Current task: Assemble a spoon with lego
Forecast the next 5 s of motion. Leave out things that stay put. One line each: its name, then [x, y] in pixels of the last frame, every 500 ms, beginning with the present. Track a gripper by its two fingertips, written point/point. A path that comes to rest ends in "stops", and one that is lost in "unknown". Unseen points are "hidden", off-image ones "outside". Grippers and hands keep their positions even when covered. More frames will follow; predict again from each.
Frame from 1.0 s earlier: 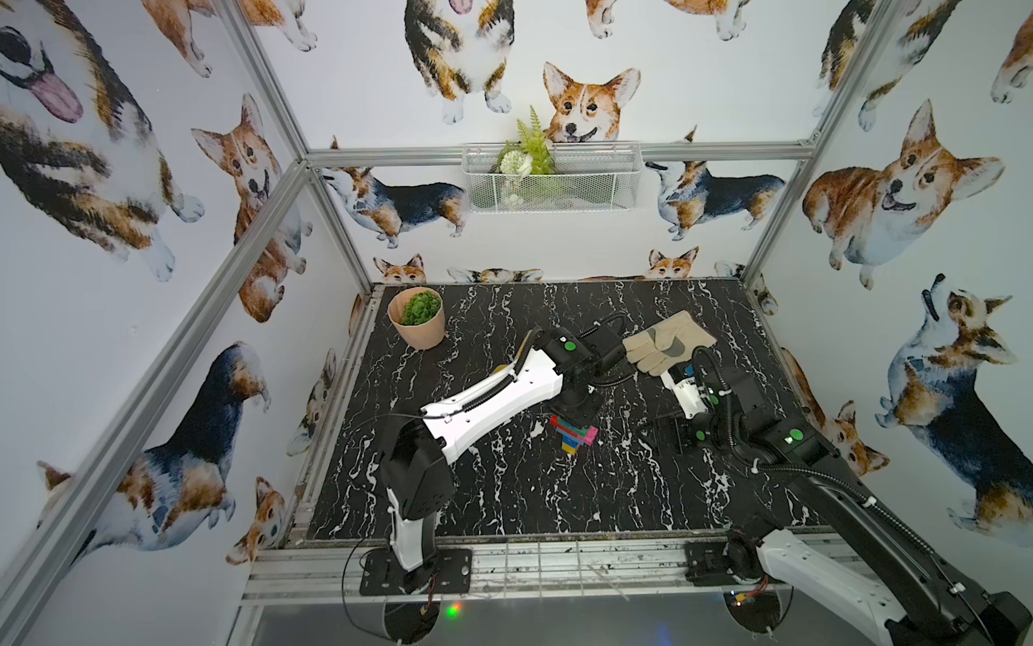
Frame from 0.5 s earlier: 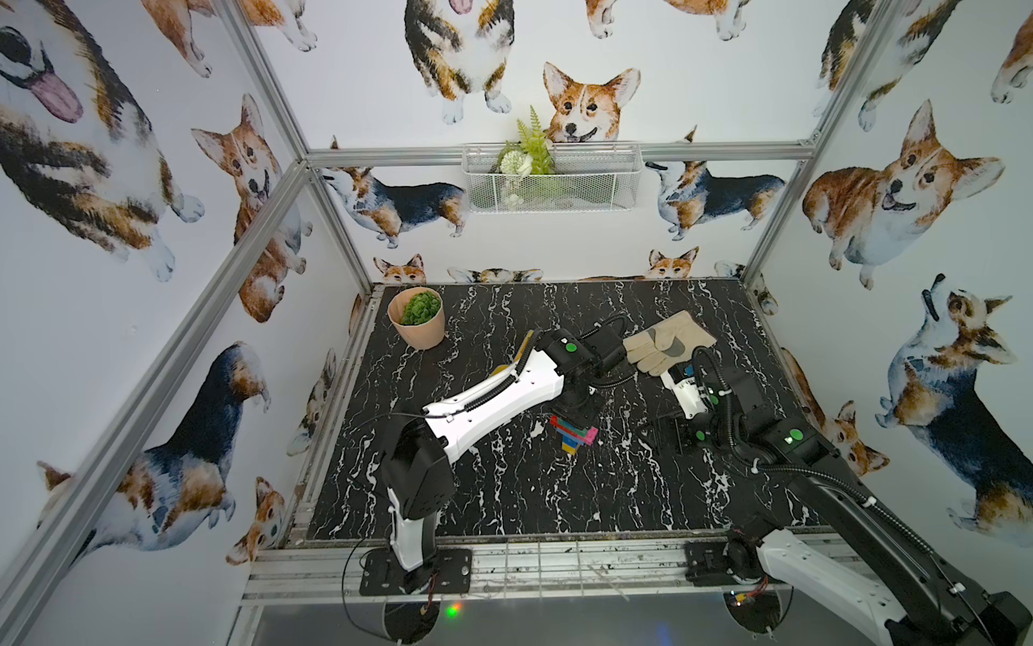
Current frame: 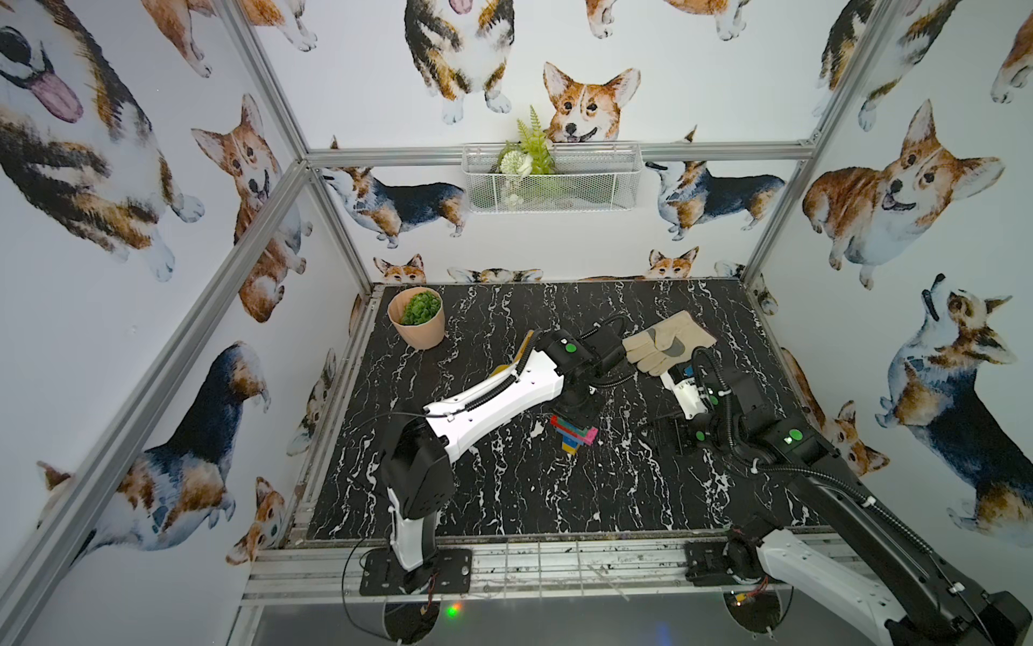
left gripper: [570, 418]/[581, 425] [570, 417]/[581, 423] [570, 417]/[581, 423] [570, 417]/[581, 423] [569, 414]/[583, 422] [556, 400]/[589, 417] [530, 423]/[536, 397] [514, 429]/[518, 405] stops
right gripper: [660, 449]/[657, 422] [660, 449]/[657, 422] [660, 449]/[657, 422] [660, 449]/[657, 422] [660, 449]/[657, 422] [660, 449]/[657, 422] [613, 440]/[603, 417] [585, 430]/[567, 414] [585, 423]/[569, 411] [586, 417]/[572, 407] [590, 408]/[579, 398]

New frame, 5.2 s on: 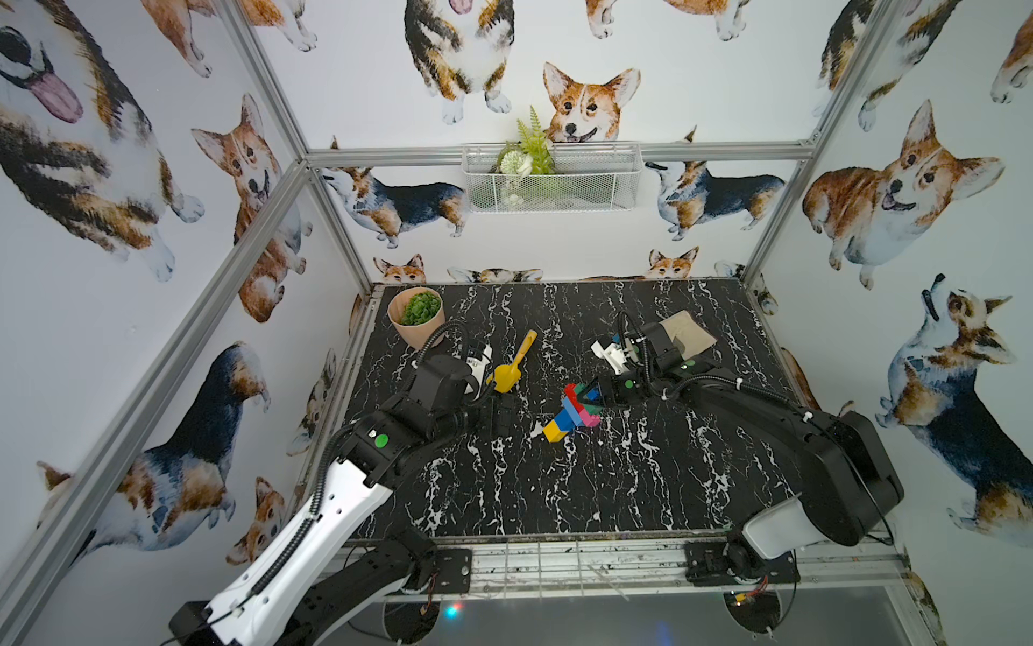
multicolored lego spoon assembly: [573, 412] [555, 413] [550, 410] [545, 406] [549, 410] [560, 418] [579, 421] stops
left gripper: [513, 430]/[516, 405] [505, 438]/[508, 410] [506, 434]/[509, 407] [507, 431]/[510, 405] [497, 437]/[501, 410] [478, 450]/[481, 423] [479, 459]/[482, 427] [484, 455]/[485, 425] [472, 437]/[446, 421] [456, 411]/[387, 414] [455, 388]/[395, 389]
right gripper: [592, 404]/[583, 392] [581, 405]/[573, 394] [575, 408]/[570, 395] [570, 410]/[567, 395] [574, 417]/[572, 401] [587, 426]/[586, 410] [606, 429]/[604, 410] [631, 415]/[629, 390] [665, 396]/[685, 374] [685, 391]/[741, 379] [676, 391]/[735, 382]

